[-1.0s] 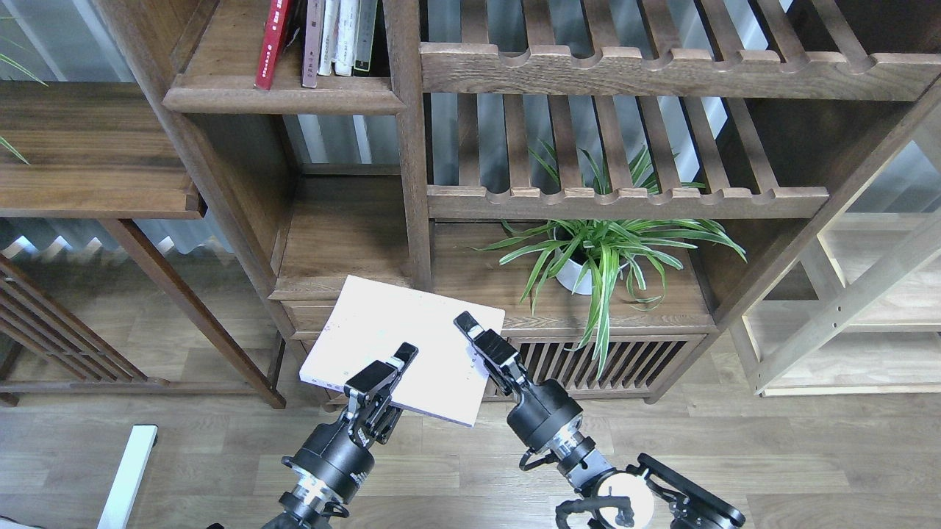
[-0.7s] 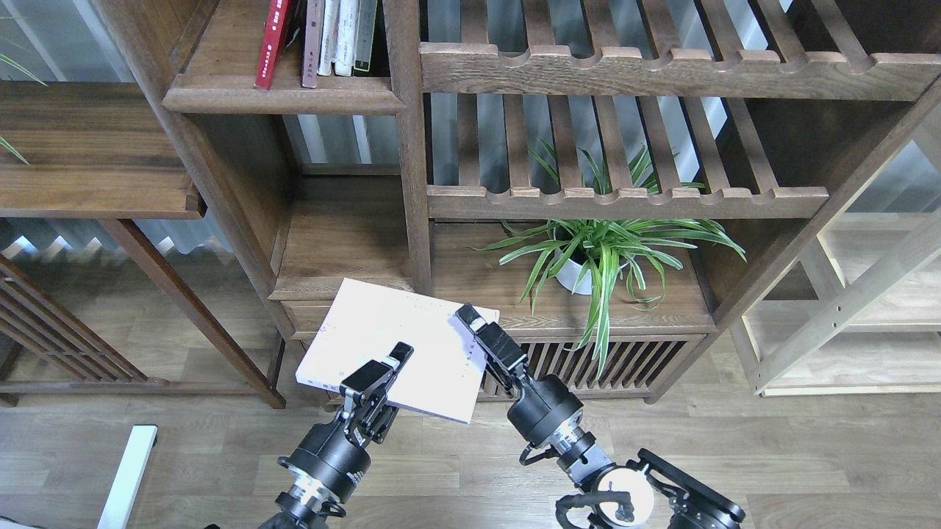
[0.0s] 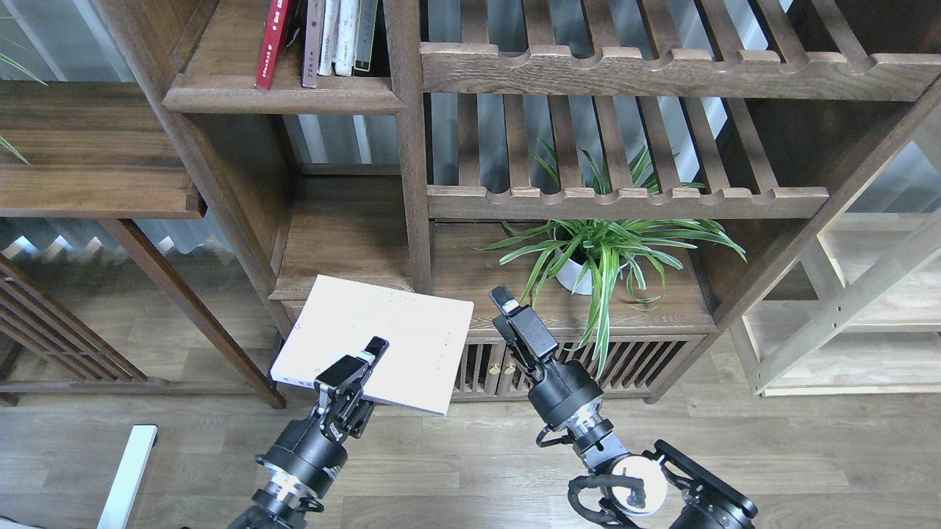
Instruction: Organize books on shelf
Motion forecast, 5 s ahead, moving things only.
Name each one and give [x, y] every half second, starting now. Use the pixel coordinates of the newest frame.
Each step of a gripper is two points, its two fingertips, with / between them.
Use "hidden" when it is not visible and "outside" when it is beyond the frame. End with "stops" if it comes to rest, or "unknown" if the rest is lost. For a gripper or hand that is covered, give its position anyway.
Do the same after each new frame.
pale lavender book: [373, 344] [284, 314] [119, 224] [86, 119] [83, 40] [112, 11] [175, 8] [219, 10] [250, 13] [261, 20] [262, 31]
red book: [273, 38] [273, 38] [273, 38] [273, 38] [273, 38] [273, 38] [273, 38] [276, 38] [283, 38] [297, 38] [298, 38]
robot's left gripper: [393, 344]/[394, 344] [284, 319]/[284, 319] [146, 235]/[146, 235] [44, 85]/[45, 86] outside outside outside outside outside outside outside/[274, 4]
robot's right gripper: [525, 287]/[471, 321] [533, 285]/[479, 318] [536, 288]/[482, 320] [537, 284]/[483, 315] [538, 281]/[484, 313] [541, 283]/[487, 314] [550, 283]/[495, 311] [561, 290]/[506, 316] [571, 304]/[516, 327] [572, 309]/[517, 332] [575, 313]/[520, 335]

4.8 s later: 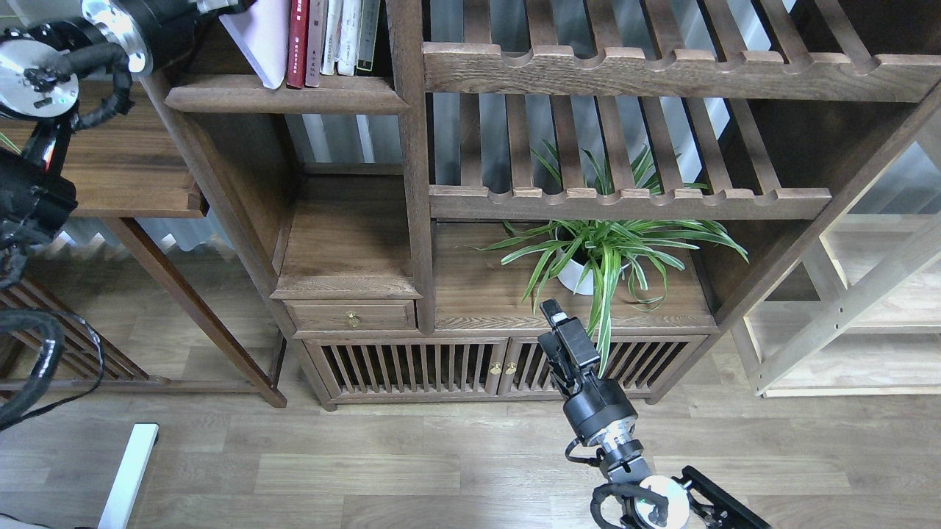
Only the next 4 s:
pale lavender book: [260, 28] [267, 38] [275, 27] [279, 17] [266, 24] [239, 25] stops
robot's left gripper: outside [275, 4]/[283, 30] outside outside outside outside outside outside/[247, 28] [232, 96]/[288, 168]
robot's right gripper: [572, 311]/[517, 334] [579, 326]/[524, 348] [576, 333]/[521, 355] [574, 341]/[520, 364] [571, 344]/[517, 368] [573, 341]/[518, 365] [573, 338]/[519, 361] [558, 295]/[500, 319] [554, 250]/[494, 275]

